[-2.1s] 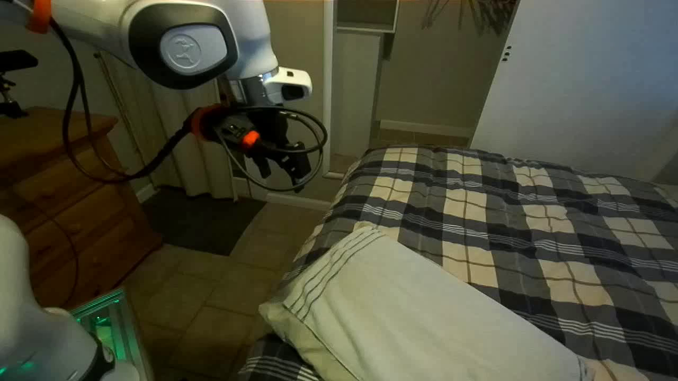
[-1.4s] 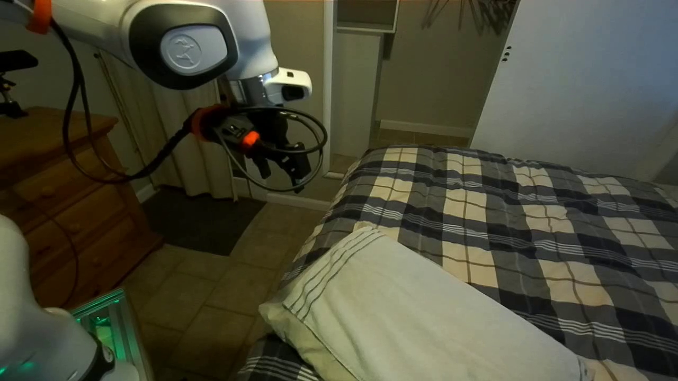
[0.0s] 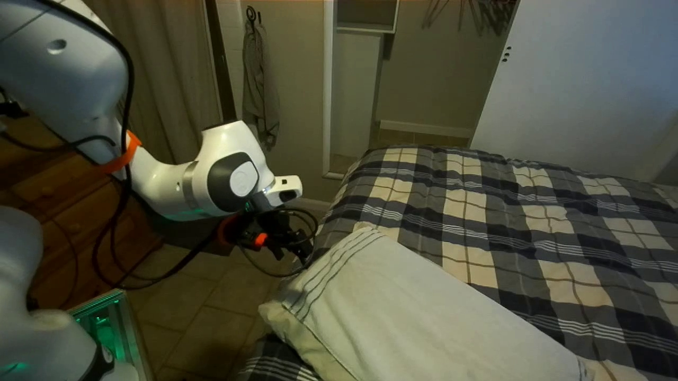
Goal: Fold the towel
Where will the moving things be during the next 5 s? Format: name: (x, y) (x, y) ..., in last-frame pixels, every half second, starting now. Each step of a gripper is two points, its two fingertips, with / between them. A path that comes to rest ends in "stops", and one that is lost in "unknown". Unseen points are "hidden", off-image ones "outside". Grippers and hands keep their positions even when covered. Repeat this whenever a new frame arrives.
white striped towel: (413, 321) (413, 321) (413, 321) (413, 321) (413, 321) (414, 320) (415, 320) (416, 320) (417, 320) (423, 321) (434, 323)
gripper: (309, 265)/(283, 257) (300, 289)/(277, 280) (295, 304)/(271, 295) (301, 308)/(277, 301) (306, 308)/(281, 301) (304, 309)/(289, 305) (304, 302)/(302, 301) (321, 287)/(318, 287) (327, 285)/(324, 285) (326, 285)/(324, 285) (363, 288)/(361, 287)

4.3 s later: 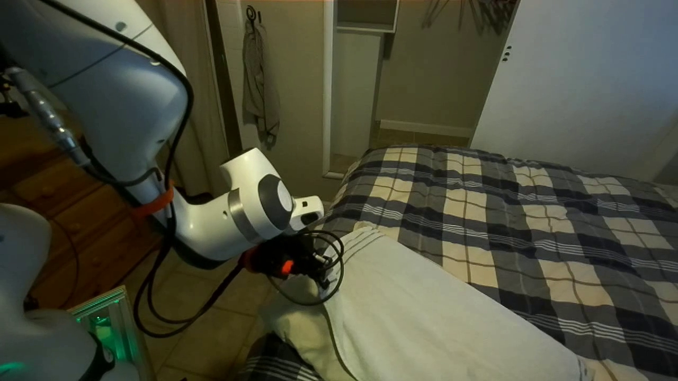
white striped towel: (417, 320) (429, 322) (440, 324) (451, 326) (461, 325) (471, 324) (477, 324) (478, 324) (490, 326) (498, 329) (503, 331)
gripper: (326, 285)/(324, 285) (338, 286)/(336, 285) (399, 289)/(397, 289) (433, 301)/(430, 300) (435, 301)/(432, 300) (504, 290)/(499, 289) (525, 289)/(521, 287) (525, 288)/(521, 287) (556, 291)/(551, 290) (594, 303)/(588, 302) (611, 312)/(605, 311)

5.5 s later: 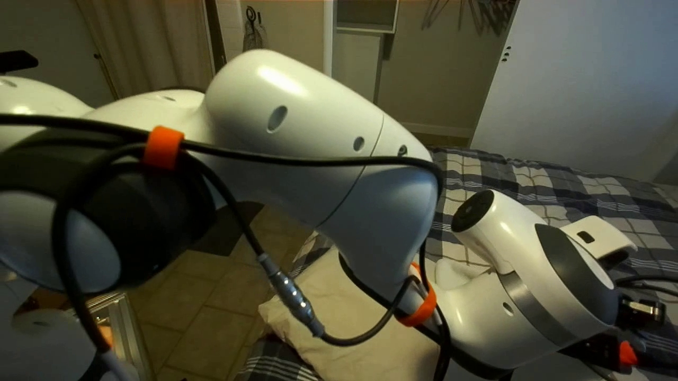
gripper: (640, 330)/(634, 329) (650, 333)/(644, 331) (651, 333)/(645, 332) (635, 336)/(629, 335) (641, 346)/(635, 345) (646, 353)/(619, 344) (665, 362)/(604, 342) outside/(574, 358) outside outside outside

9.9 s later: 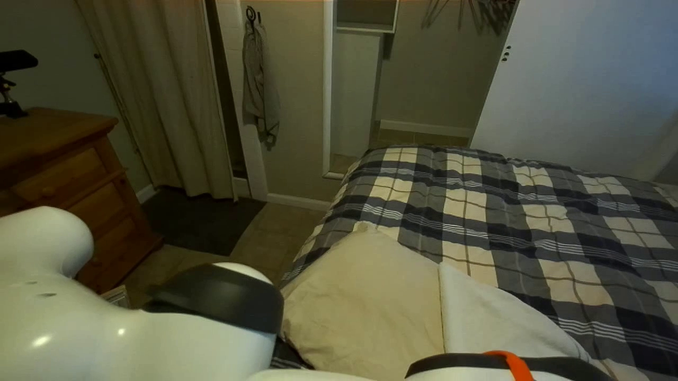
gripper: outside outside outside outside outside (534, 362)/(531, 362) (526, 330)/(504, 325) (565, 351)/(513, 335) (574, 359)/(519, 333) outside/(528, 354) (557, 380)/(509, 349)

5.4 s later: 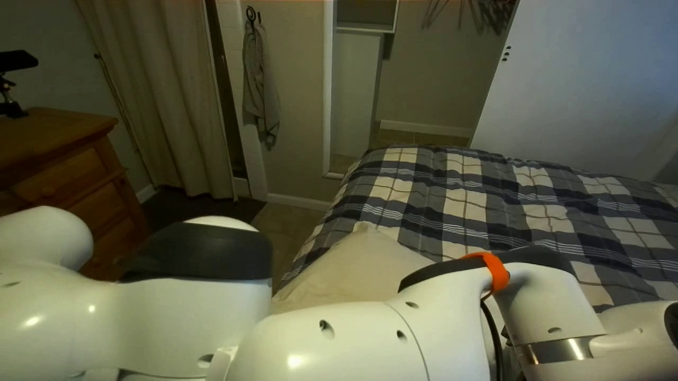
gripper: (558, 379)/(510, 347) (547, 378)/(512, 352) (525, 367)/(515, 359) (520, 342)/(517, 340) (499, 314)/(497, 313) (481, 292)/(479, 292) (467, 280)/(465, 280) (464, 273)/(459, 272) (475, 271)/(450, 265) (494, 295)/(457, 277) (490, 312)/(455, 289)

